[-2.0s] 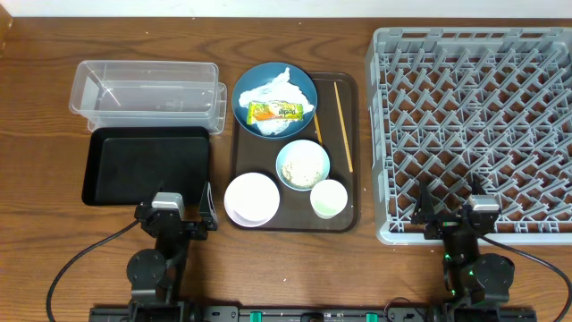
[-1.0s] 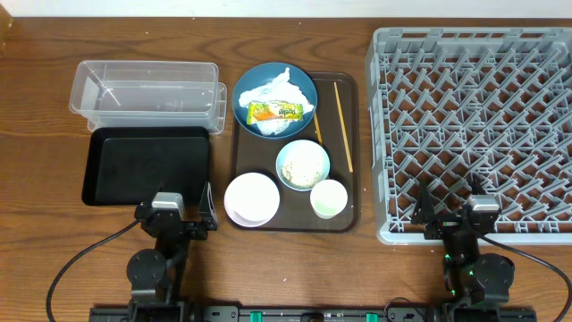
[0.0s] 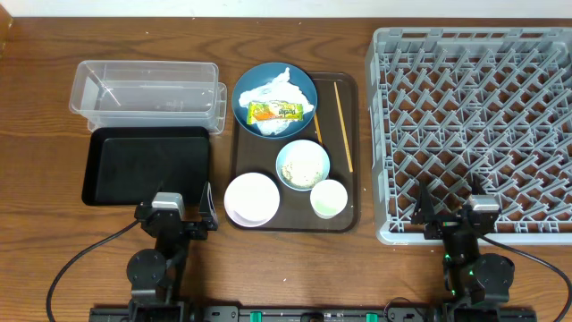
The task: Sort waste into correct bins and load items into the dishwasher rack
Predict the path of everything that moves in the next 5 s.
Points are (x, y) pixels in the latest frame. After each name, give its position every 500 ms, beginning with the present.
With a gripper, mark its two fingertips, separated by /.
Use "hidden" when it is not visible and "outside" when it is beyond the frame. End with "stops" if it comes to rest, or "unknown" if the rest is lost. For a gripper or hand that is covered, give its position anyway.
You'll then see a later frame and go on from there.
yellow snack wrapper: (275, 112) (275, 112) (275, 112) (275, 112) (275, 112) (275, 111) (275, 110) (275, 108) (269, 73) (247, 73) (221, 82)
crumpled white napkin: (276, 100) (276, 100) (276, 100) (276, 100) (276, 100) (276, 101) (277, 102) (278, 103) (264, 62) (234, 67) (201, 83)
robot's left gripper: (160, 182)/(203, 183) (162, 177)/(206, 180) (164, 139)/(211, 149) (203, 78)/(245, 95) (248, 61)/(281, 81) (257, 74)/(285, 97) (256, 84)/(282, 108) (269, 96)/(271, 97) (262, 54)/(262, 54) (181, 50)/(183, 50) (159, 67)/(164, 67)
robot's right gripper: (422, 182)/(470, 181) (420, 179)/(471, 174) (423, 162)/(479, 149) (417, 137)/(469, 121) (397, 144)/(440, 127) (396, 148)/(437, 131) stops

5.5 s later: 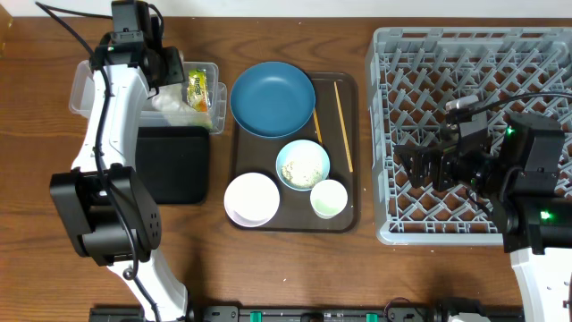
crumpled white napkin: (170, 98) (159, 98) hidden (158, 98) stops
pale green-white cup: (328, 199) (328, 199) (328, 199) (328, 199) (328, 199) (328, 199) (328, 199) (325, 200) (310, 156) (309, 130) (311, 130)
robot's left gripper: (151, 71)/(174, 69) (157, 62)/(185, 60) (213, 112)/(234, 114) (278, 145)/(298, 151) (301, 178)/(320, 184) (305, 187)/(322, 193) (311, 187)/(319, 190) (310, 192)/(311, 192) (287, 145)/(288, 145) (289, 131)/(290, 131) (291, 130)/(292, 130)
robot's right gripper: (395, 148)/(437, 133) (395, 148)/(437, 133) (395, 152)/(436, 138) (395, 153)/(436, 138) (395, 152)/(436, 137) (395, 153)/(436, 138) (395, 153)/(436, 138) (395, 154)/(436, 139) (384, 137)/(416, 124) (357, 135)/(363, 113) (331, 148)/(334, 119)

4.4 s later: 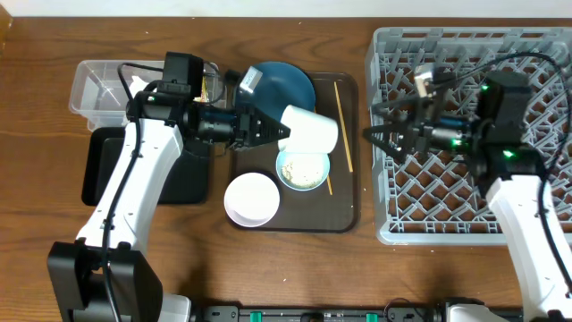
pale green-white cup: (309, 131) (311, 130) (314, 131) (315, 131) (318, 129) (336, 120) (379, 122) (422, 152) (418, 175) (414, 186) (413, 187)
robot's left gripper: (289, 131)/(289, 131) (291, 130)/(291, 130) (295, 133)/(296, 133) (297, 134)/(297, 133) (296, 133)/(297, 133) (293, 134)/(296, 134) (267, 137)/(275, 138) (248, 138)/(258, 139) stops
robot's right gripper: (361, 133)/(370, 111) (333, 148)/(336, 118) (323, 150)/(326, 119) (315, 154)/(317, 126) (314, 149)/(314, 127) (339, 122)/(345, 107) (381, 128)/(402, 131) (415, 162)/(444, 165) (407, 175)/(434, 177) (398, 178)/(439, 180) (398, 168)/(436, 171)

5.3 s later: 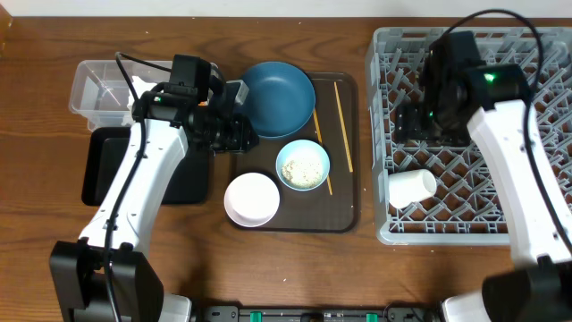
light blue bowl: (302, 165) (302, 165) (302, 165) (302, 165) (302, 165) hidden hidden hidden (183, 155) (179, 147) (175, 141)
rice leftovers: (302, 168) hidden hidden hidden hidden hidden hidden hidden (179, 160) (168, 160) (165, 168)
robot's left gripper: (245, 139)/(255, 140) (293, 148)/(310, 159) (318, 164)/(334, 178) (319, 168)/(330, 178) (321, 169)/(329, 176) (323, 173)/(324, 174) (326, 171)/(327, 171) (268, 142)/(268, 142) (191, 144)/(191, 144) (179, 132)/(180, 131) (167, 129)/(167, 129)
robot's right gripper: (394, 133)/(433, 136) (395, 120)/(443, 124) (422, 119)/(471, 129) stops

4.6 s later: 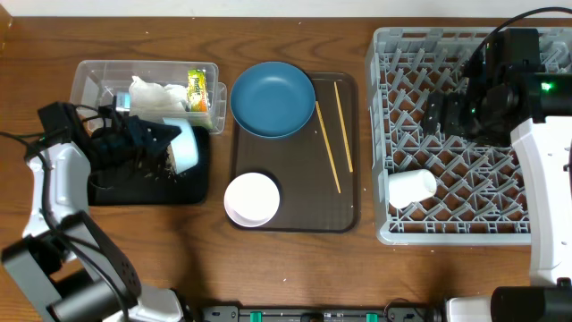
light blue bowl: (181, 145) (174, 140) (169, 138) (167, 138) (172, 144) (171, 142) (229, 141) (290, 150) (304, 158) (306, 166) (306, 169)
rice leftovers: (168, 159) (164, 170) stops
robot's left gripper: (178, 132)/(178, 131) (165, 128)/(165, 127) (159, 126)/(159, 126) (157, 126)/(156, 125) (160, 130)/(159, 130) (159, 128)/(159, 127) (238, 129)/(238, 129) (307, 161)/(308, 161) (313, 167)/(320, 172) (282, 148)/(294, 152) (210, 135)/(230, 134)
robot's right gripper: (422, 122)/(471, 131) (422, 122)/(471, 131) (422, 123)/(471, 131) (422, 123)/(472, 131) (422, 123)/(471, 132) (422, 124)/(471, 132) (422, 123)/(471, 131) (422, 122)/(471, 131) (422, 122)/(471, 130) (379, 110)/(423, 111) (317, 151)/(347, 146)

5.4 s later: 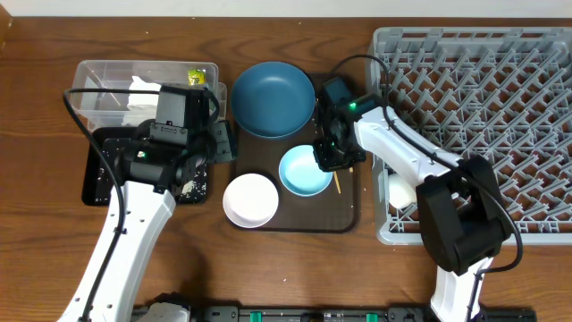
light blue bowl: (306, 170) (359, 129) (427, 77) (429, 57) (428, 41) (412, 55) hidden hidden (399, 89) stops
robot's left gripper: (205, 136)/(229, 134) (198, 137)/(237, 133) (196, 137)/(238, 133) (195, 137)/(239, 133) (195, 137)/(240, 133) (195, 137)/(240, 133) (195, 137)/(240, 133) (195, 137)/(240, 133) (195, 137)/(240, 133) (151, 138)/(196, 124) (130, 141)/(173, 123)
robot's right gripper: (325, 167)/(328, 167) (336, 159)/(336, 159) (471, 82)/(471, 82) (467, 41)/(467, 41) (440, 47)/(440, 47) (414, 70)/(433, 63) (399, 77)/(425, 65) (367, 83)/(401, 75) (288, 149)/(311, 142) (265, 185)/(282, 181) (272, 187)/(272, 187)

